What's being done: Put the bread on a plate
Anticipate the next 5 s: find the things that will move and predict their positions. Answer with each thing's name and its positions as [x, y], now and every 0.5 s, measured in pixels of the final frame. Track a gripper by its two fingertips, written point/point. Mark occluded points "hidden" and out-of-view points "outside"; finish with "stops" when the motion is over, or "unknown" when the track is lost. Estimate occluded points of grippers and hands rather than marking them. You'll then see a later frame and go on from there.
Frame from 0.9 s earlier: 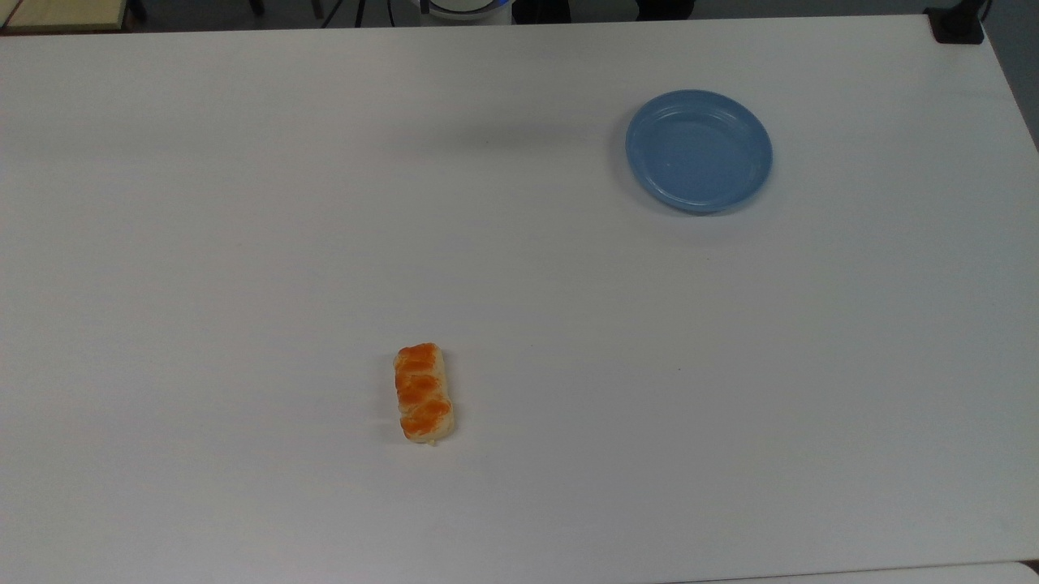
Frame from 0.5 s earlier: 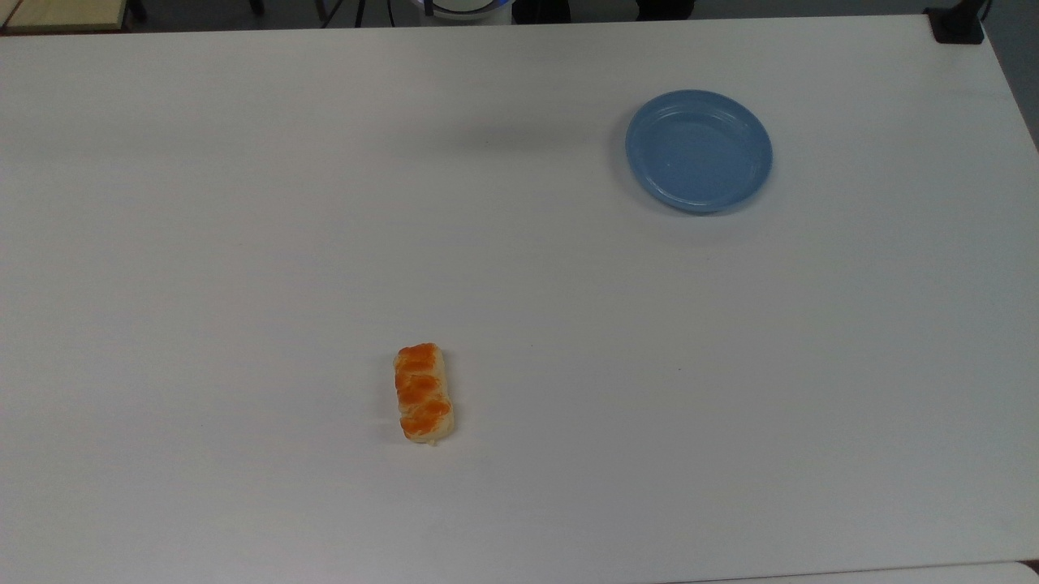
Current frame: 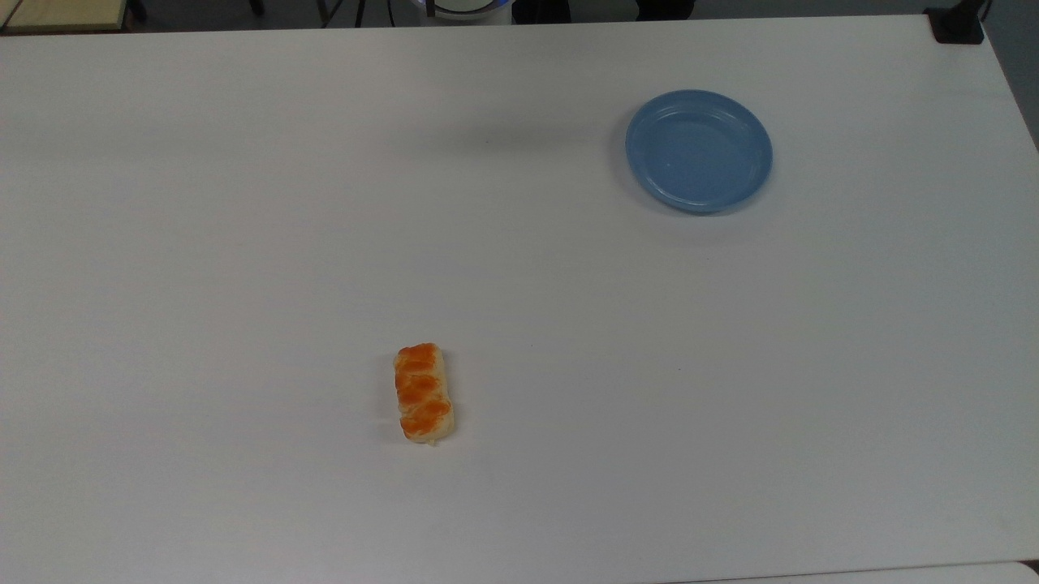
golden bread roll: [422, 393] [422, 393] [422, 393] [422, 393] [422, 393] [422, 393] [422, 393] [422, 393] [421, 395] [413, 362] [472, 267]
gripper: [330, 17]/[424, 12] [329, 40]/[424, 35] [332, 74]/[425, 70] [348, 177]/[435, 171] [369, 273]/[451, 265] [378, 339]/[457, 335] [376, 378]/[453, 379] [378, 382]/[452, 383] [395, 387]/[446, 387] [406, 375]/[424, 376] [452, 248]/[471, 249]

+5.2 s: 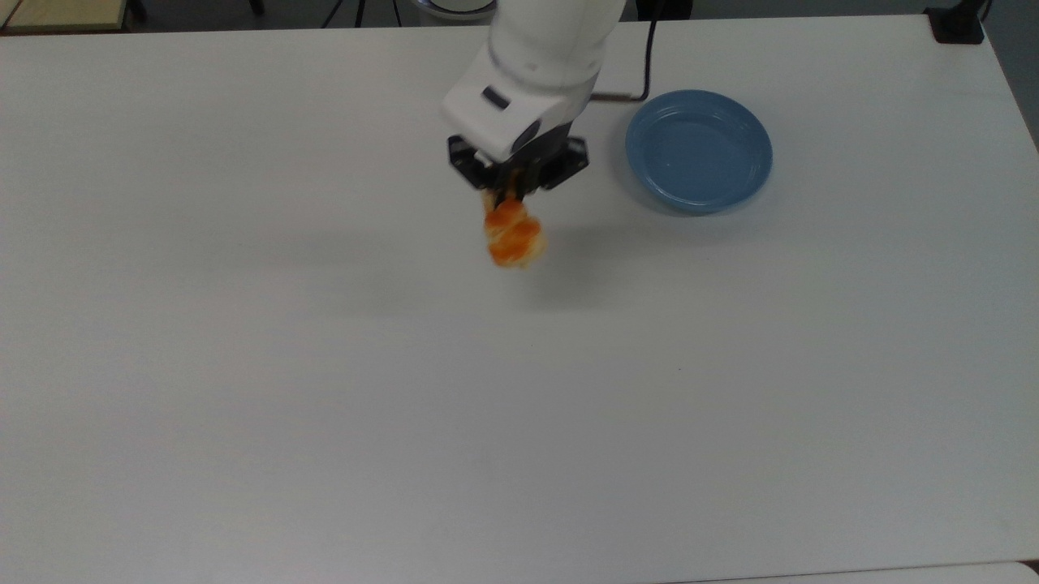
golden bread roll: [510, 221] [625, 110] [689, 107] [715, 141] [712, 146] [696, 143] stops
gripper: [501, 201]/[516, 201] [620, 85]/[629, 83] [680, 94]/[688, 93] [710, 136]/[719, 136] [716, 134]/[723, 133] [685, 135]/[734, 135] [658, 122]/[717, 127] [501, 58]/[583, 70] [350, 32]/[443, 42] [302, 11]/[398, 23] [285, 14]/[383, 19]

